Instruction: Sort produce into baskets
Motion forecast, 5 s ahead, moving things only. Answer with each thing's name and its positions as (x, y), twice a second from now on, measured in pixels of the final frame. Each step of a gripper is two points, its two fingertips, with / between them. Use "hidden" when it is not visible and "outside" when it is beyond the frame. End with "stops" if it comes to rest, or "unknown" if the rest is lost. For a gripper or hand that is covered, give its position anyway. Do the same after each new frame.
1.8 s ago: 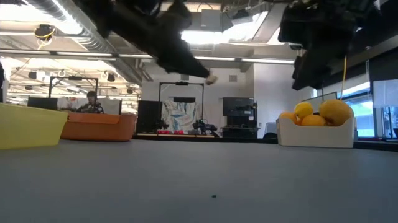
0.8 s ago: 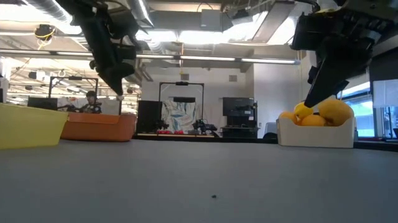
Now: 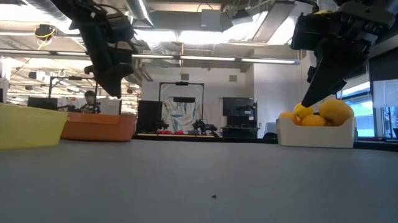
small brown mushroom: hidden hidden hidden hidden hidden hidden hidden (276, 81) (226, 43) (219, 30) (217, 24)
robot's left gripper: (115, 96)/(120, 97) (143, 87)/(146, 85) (164, 78)/(168, 74) (173, 104)/(176, 103) (176, 105)/(179, 104) (176, 105)/(180, 103) (182, 101)/(185, 98) (202, 75)/(204, 71) (214, 70)/(215, 66) (225, 51)/(226, 43) (229, 38)/(229, 32)
robot's right gripper: (308, 98)/(305, 106) (317, 73)/(308, 92) outside outside outside outside outside (268, 89)/(268, 90) (218, 33)/(218, 36) (211, 19)/(211, 23) (211, 22)/(211, 25)

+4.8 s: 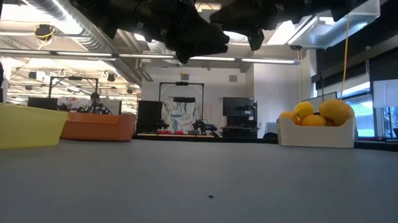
small brown mushroom: (216, 24) (218, 24) (211, 32) (175, 66) (143, 93) (129, 98) hidden hidden hidden hidden hidden
robot's left gripper: (226, 48)/(227, 40) (229, 35)/(229, 33) (225, 42)/(225, 42) (188, 86)/(188, 86) (138, 105)/(139, 105) (121, 109)/(121, 109) (117, 109)/(122, 110) (125, 108)/(129, 109) (126, 107)/(131, 108) stops
robot's right gripper: (211, 22)/(211, 25) (211, 22)/(211, 25) (231, 17)/(228, 31) (314, 43)/(301, 63) (346, 59)/(330, 77) (346, 61)/(331, 79) (356, 59)/(339, 79) outside outside outside outside

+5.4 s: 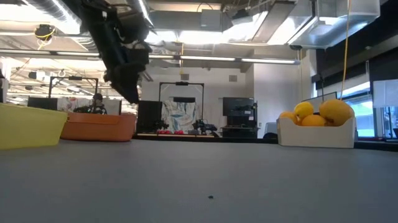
green brussels sprout: hidden (345, 114) (274, 87) (247, 73) (236, 64) (224, 62) (198, 82) (153, 90) hidden hidden hidden
robot's left gripper: (133, 103)/(138, 103) (163, 73)/(166, 67) (199, 64)/(199, 56) (223, 70)/(224, 62) (226, 64)/(227, 56) (226, 61)/(226, 61) (200, 85)/(200, 84) (141, 96)/(142, 96) (115, 105)/(116, 105) (108, 105)/(111, 106) (123, 88)/(129, 86)
robot's right gripper: outside outside (271, 89)/(271, 90) (233, 66)/(233, 66) (229, 61)/(229, 61) (233, 58)/(233, 64) (255, 69)/(252, 82) (236, 90)/(236, 100) (207, 123)/(211, 132) stops

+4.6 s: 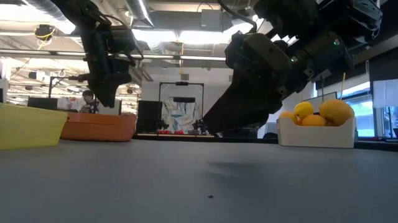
robot's left gripper: (108, 105)/(112, 106) (126, 80)/(131, 76) (126, 39)/(124, 27) (135, 17)/(132, 0) (134, 18)/outside (107, 9)/outside outside outside outside outside outside
robot's right gripper: (205, 122)/(210, 132) (205, 122)/(210, 132) (203, 119)/(208, 129) (205, 117)/(211, 130) (210, 115)/(216, 126) (210, 115)/(216, 126) (212, 129)/(218, 138) (212, 129)/(218, 138) stops

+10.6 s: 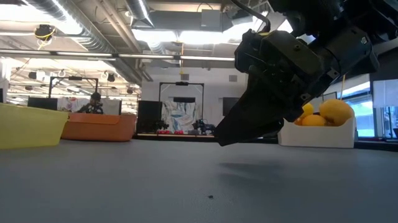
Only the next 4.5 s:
red apple: hidden (6, 37) (20, 62) (26, 97) (27, 101) hidden hidden hidden hidden hidden
robot's left gripper: outside outside (4, 69)/(18, 68) (8, 98)/(29, 104) (9, 102)/(31, 110) (8, 103)/(30, 112) (8, 102)/(30, 112) (12, 103)/(40, 114) (36, 83)/(57, 82) (42, 31)/outside

